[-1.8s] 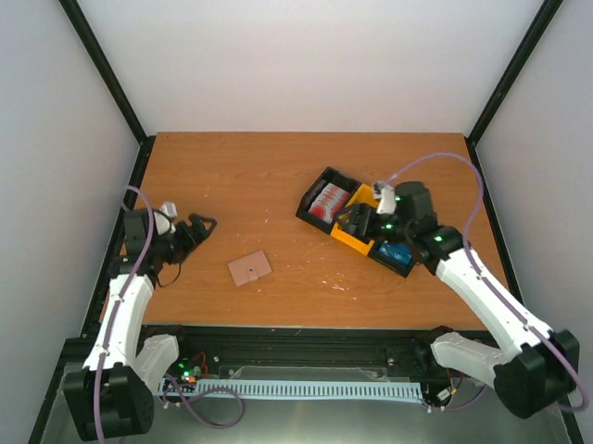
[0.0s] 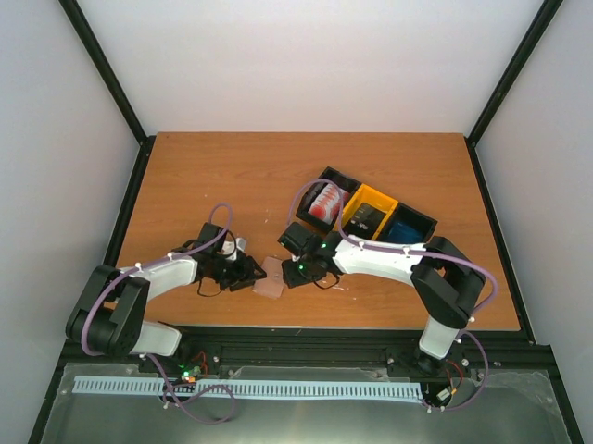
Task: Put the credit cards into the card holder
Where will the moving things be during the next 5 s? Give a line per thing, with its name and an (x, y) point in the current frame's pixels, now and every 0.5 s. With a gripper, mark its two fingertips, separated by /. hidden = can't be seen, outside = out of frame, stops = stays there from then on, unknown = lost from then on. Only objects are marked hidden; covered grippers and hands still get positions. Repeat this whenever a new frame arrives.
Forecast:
robot's left gripper: (255, 282)/(266, 275) (256, 281)/(267, 275) (261, 283)/(267, 279) (266, 276)/(267, 275) stops
robot's right gripper: (285, 280)/(298, 276) (283, 285)/(290, 283) (284, 284)/(288, 283) (285, 276)/(295, 274) (272, 262)/(285, 259) (276, 269)/(288, 267) (288, 267)/(299, 264) (271, 270)/(282, 268) (278, 267)/(279, 266) (277, 267)/(279, 267) (286, 268)/(286, 268)

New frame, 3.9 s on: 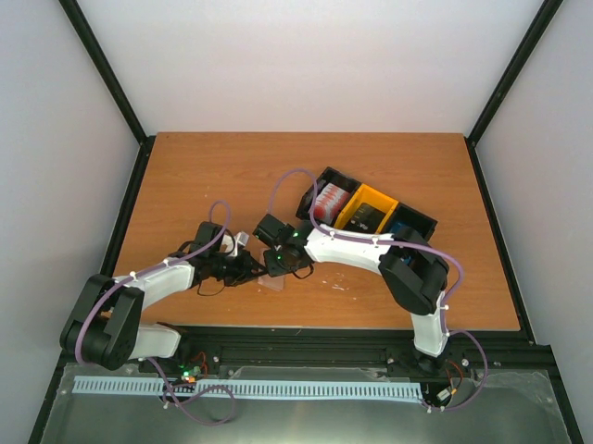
robot's left gripper: (265, 272)/(267, 271) (265, 272)/(267, 271) (265, 272)/(266, 271) (265, 269)/(266, 268) (266, 267)/(267, 267) (266, 267)/(267, 266) (266, 267)/(267, 266) (256, 271)/(271, 263) (261, 270)/(278, 260) (263, 272)/(277, 263) (260, 276)/(271, 270)
robot's right gripper: (279, 267)/(279, 267) (277, 267)/(279, 267) (280, 267)/(281, 267) (300, 267)/(302, 266) (286, 262)/(298, 261) (289, 267)/(301, 266) (288, 266)/(291, 266) (295, 266)/(296, 266) (292, 259)/(292, 259) (292, 259)/(292, 259) (294, 258)/(297, 258)

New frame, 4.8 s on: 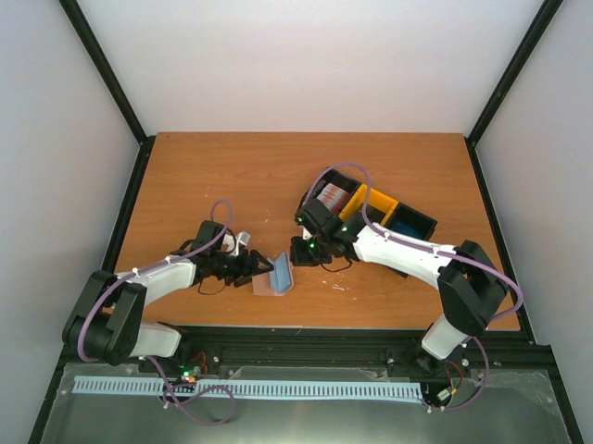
robot's left gripper: (261, 276)/(273, 268) (264, 274)/(267, 272) (255, 278)/(264, 273) (245, 281)/(257, 274) (236, 273)/(248, 265) (236, 265)/(247, 256) (252, 261)/(260, 255) (260, 267)/(268, 262) (263, 261)/(271, 256) (274, 241)/(283, 236) (281, 228)/(291, 220)
robot's right gripper: (292, 259)/(293, 259) (300, 257)/(315, 256) (278, 271)/(292, 267) (269, 280)/(289, 271) (268, 284)/(291, 271) (268, 276)/(292, 264) (276, 254)/(301, 247) (342, 218)/(369, 218) (351, 212)/(368, 209) (348, 219)/(364, 216) (329, 191)/(344, 187)

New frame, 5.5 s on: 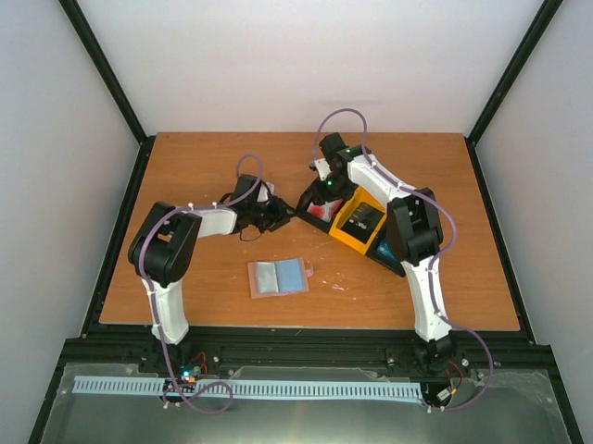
red and white credit card: (326, 201) (326, 201) hidden (324, 203) (323, 202) (323, 201) (323, 200) (323, 198) (324, 188) (323, 191) (303, 229)
robot's left gripper: (290, 219)/(298, 213) (292, 215)/(299, 210) (292, 217)/(299, 211) (295, 219)/(302, 213) (296, 219)/(302, 214) (296, 219)/(302, 214) (296, 220)/(302, 214) (295, 220)/(302, 214) (292, 212)/(302, 205) (281, 204)/(297, 195) (279, 228)/(293, 212)
robot's right gripper: (313, 204)/(326, 200) (312, 207)/(324, 202) (312, 213)/(323, 207) (315, 211)/(322, 208) (315, 211)/(321, 207) (311, 221)/(316, 218) (313, 219)/(318, 216) (318, 206)/(318, 206) (325, 192)/(325, 192) (327, 190)/(328, 190) (312, 226)/(312, 226)

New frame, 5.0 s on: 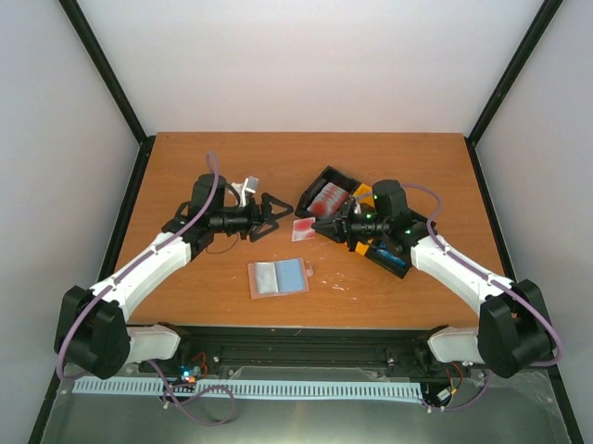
red and white credit card: (304, 229) (293, 231) (283, 234) (274, 255) (265, 276) (269, 278) (273, 280) (272, 280) (274, 278) (278, 276) (280, 275)
robot's left gripper: (279, 226)/(293, 210) (284, 240)/(286, 227) (283, 234)/(283, 233) (266, 248)/(266, 248) (264, 275)/(264, 275) (267, 272)/(267, 272) (275, 280)/(276, 280) (271, 280)/(271, 279) (274, 278)/(274, 278) (278, 276)/(279, 276) (285, 274)/(285, 274)
robot's right gripper: (313, 226)/(313, 227) (297, 229)/(297, 230) (292, 231)/(294, 235) (281, 243)/(291, 248) (292, 268)/(303, 268) (300, 270)/(307, 270) (301, 274)/(309, 275) stops

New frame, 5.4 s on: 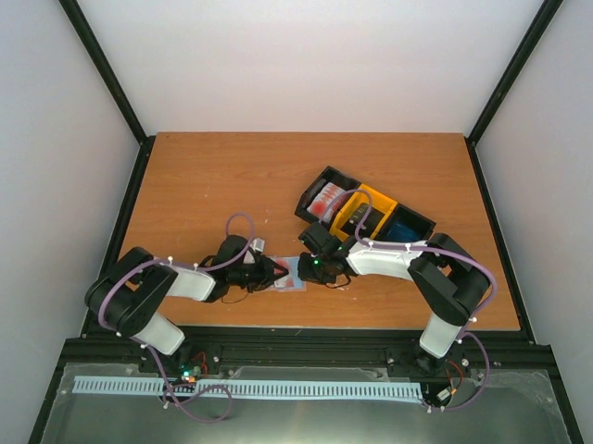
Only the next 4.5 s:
robot's left gripper: (284, 275)/(288, 272) (273, 279)/(284, 273) (270, 279)/(283, 272) (267, 278)/(277, 274) (271, 276)/(284, 272) (278, 275)/(289, 271) (276, 275)/(291, 272) (263, 274)/(276, 271) (271, 278)/(276, 276) (274, 280)/(275, 280)

